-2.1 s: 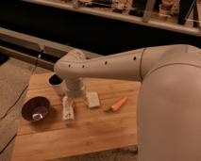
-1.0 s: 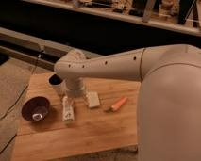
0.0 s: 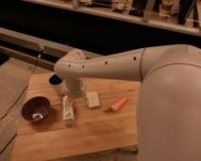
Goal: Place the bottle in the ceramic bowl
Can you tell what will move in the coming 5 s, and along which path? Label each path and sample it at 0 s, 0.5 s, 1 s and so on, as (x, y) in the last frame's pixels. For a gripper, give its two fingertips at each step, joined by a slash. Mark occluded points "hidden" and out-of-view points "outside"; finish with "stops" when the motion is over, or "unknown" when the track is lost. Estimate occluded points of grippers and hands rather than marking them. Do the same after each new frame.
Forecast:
robot's right gripper: (70, 106)/(90, 104) (70, 106)/(90, 104) (70, 106)/(90, 104) (70, 106)/(90, 104) (70, 106)/(90, 104) (70, 106)/(90, 103) (63, 107)/(83, 102) (58, 109)/(76, 102) (60, 110)/(77, 103) (62, 110)/(75, 104) (69, 105)/(71, 105)

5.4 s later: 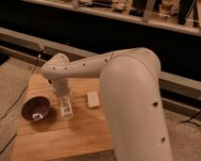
clear plastic bottle with white label: (66, 107) (61, 108) (56, 107) (51, 105) (43, 105) (38, 104) (37, 105) (37, 107) stops
robot's right gripper: (66, 102)/(67, 102) (59, 102)/(61, 101) (54, 99)/(56, 98) (50, 94)/(52, 94) (37, 96)/(39, 96) (32, 95)/(33, 94) (35, 97)/(36, 96) (34, 100)/(35, 99) (33, 102)/(36, 100) (28, 105)/(42, 96) (24, 107)/(46, 93)

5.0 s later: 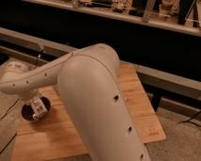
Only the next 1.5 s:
robot's right gripper: (24, 107)/(46, 93) (24, 107)/(46, 93) (24, 101)/(47, 90) (22, 97)/(47, 87)

